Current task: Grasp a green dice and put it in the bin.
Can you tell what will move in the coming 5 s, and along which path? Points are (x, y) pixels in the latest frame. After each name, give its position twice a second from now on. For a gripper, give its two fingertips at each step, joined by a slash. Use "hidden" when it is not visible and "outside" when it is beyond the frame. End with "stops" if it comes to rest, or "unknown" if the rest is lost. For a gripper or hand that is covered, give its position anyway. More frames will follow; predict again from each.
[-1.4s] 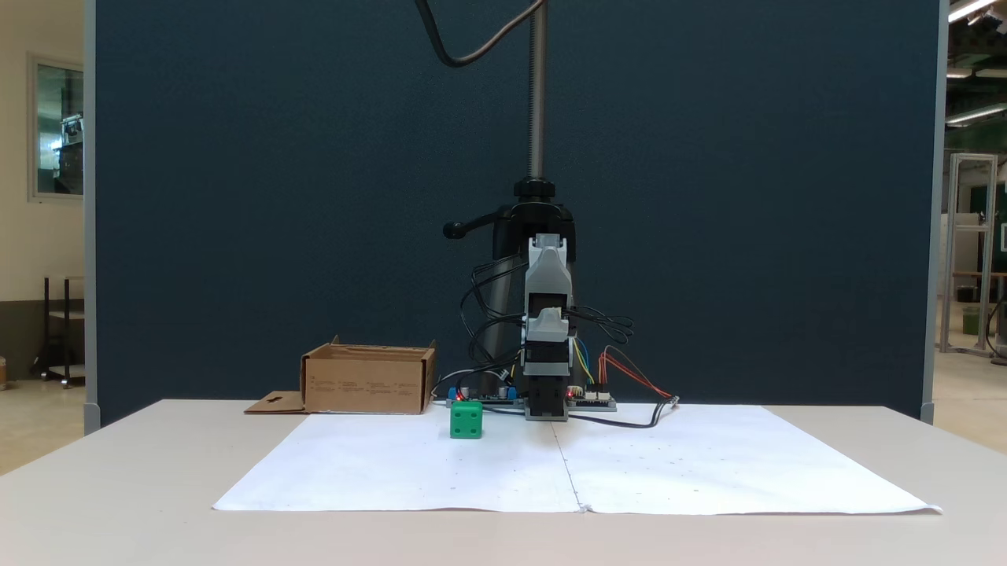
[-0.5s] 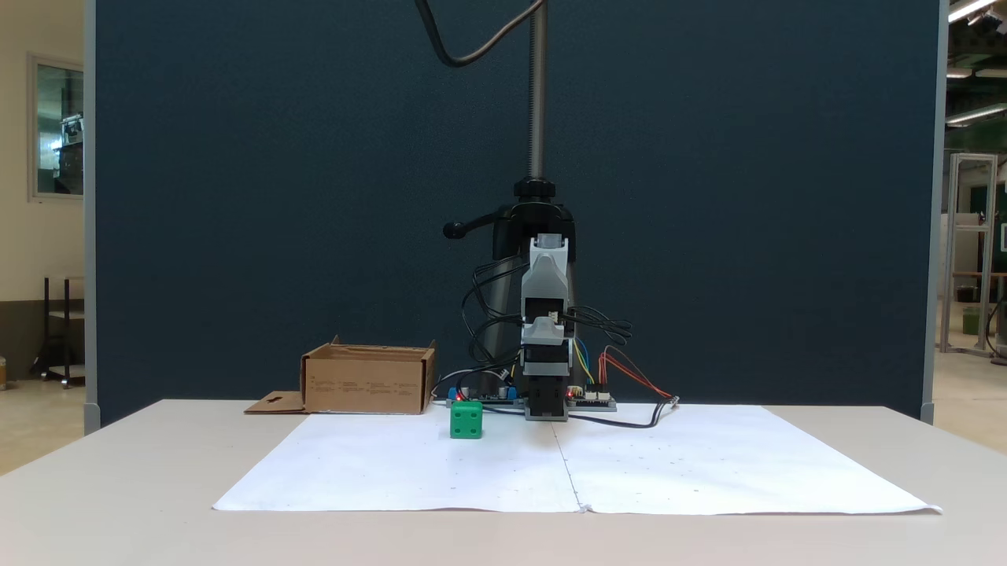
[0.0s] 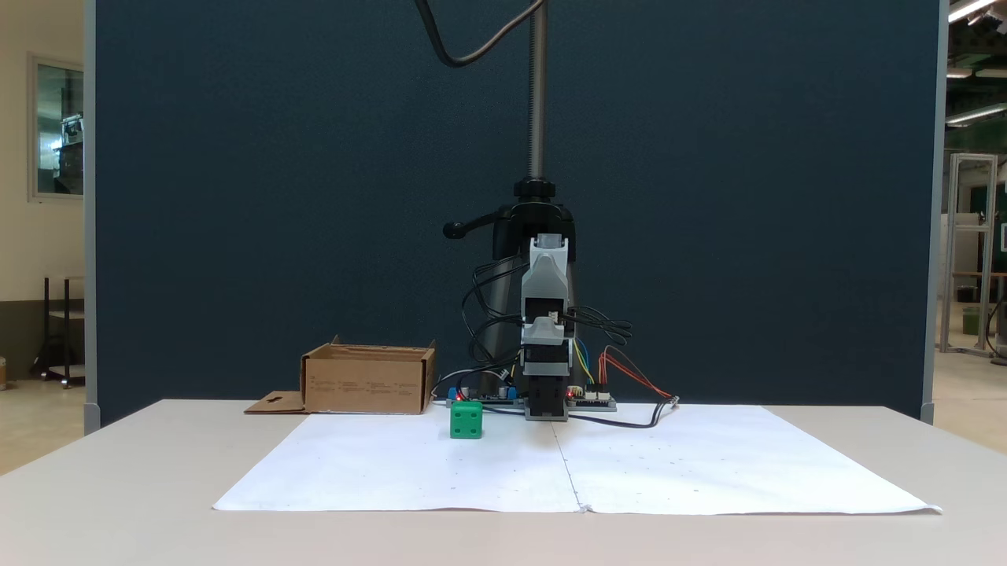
gray robot gripper: (541, 336)/(541, 346) (545, 358)/(545, 363) (548, 379)/(548, 381) (547, 393)/(547, 391) (528, 377)/(530, 376) (509, 362)/(512, 364) (489, 346)/(496, 356) (489, 353)/(495, 363) (498, 373)/(502, 378) (491, 381)/(495, 384) (480, 392)/(484, 392)

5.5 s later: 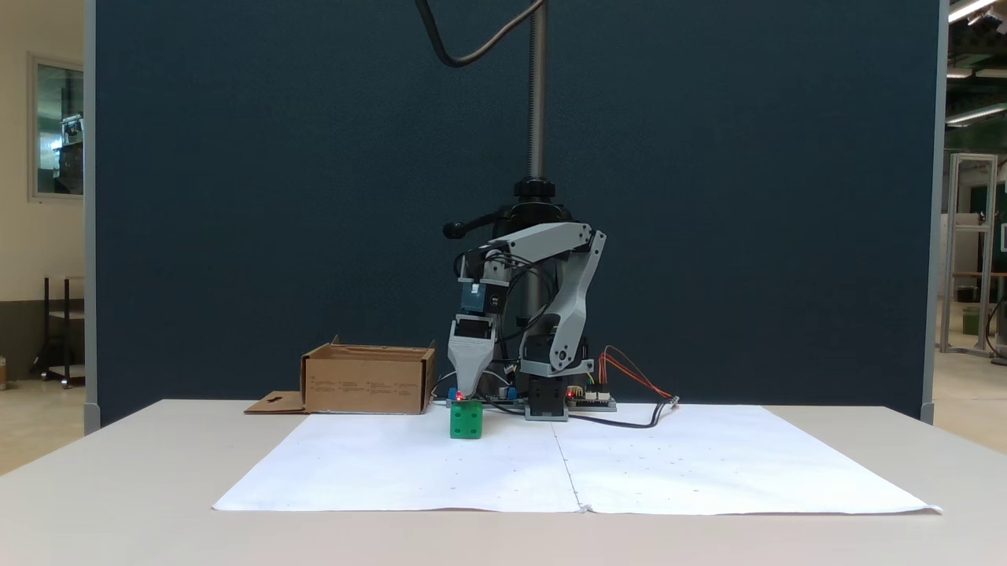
gray robot gripper: (467, 396)/(472, 396) (466, 396)/(470, 396) (477, 385)/(480, 387) (473, 387)/(479, 391) (469, 388)/(478, 395) (469, 396)/(478, 402) (469, 403)/(477, 409) (469, 410)/(477, 417) (463, 423)/(474, 424) (464, 429)/(474, 428) (464, 435)/(474, 431)

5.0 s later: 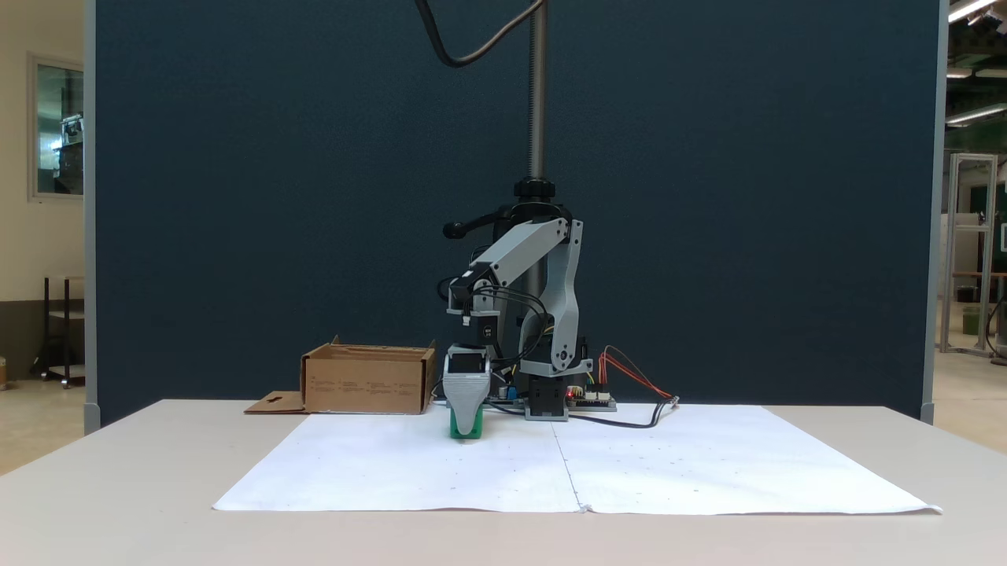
green dice: (466, 420) (465, 419) (464, 418) (463, 385) (406, 314) (360, 313) hidden hidden hidden hidden hidden
gray robot gripper: (464, 435)/(474, 431) (460, 436)/(473, 431) (456, 437)/(472, 431) (445, 401)/(474, 398) (378, 322)/(420, 332) (341, 321)/(376, 330) (321, 304)/(360, 325) (300, 287)/(345, 320) (330, 291)/(370, 327) (436, 327)/(457, 351) (542, 362)/(544, 374)

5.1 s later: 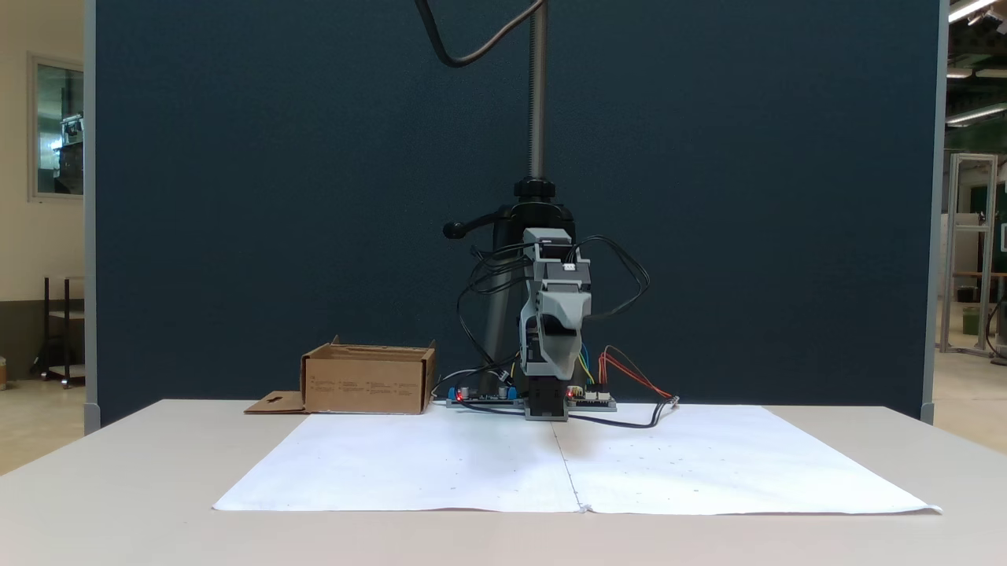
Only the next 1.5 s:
gray robot gripper: (563, 369)/(562, 379) (552, 402)/(552, 404) (553, 396)/(552, 406) (554, 307)/(552, 362)

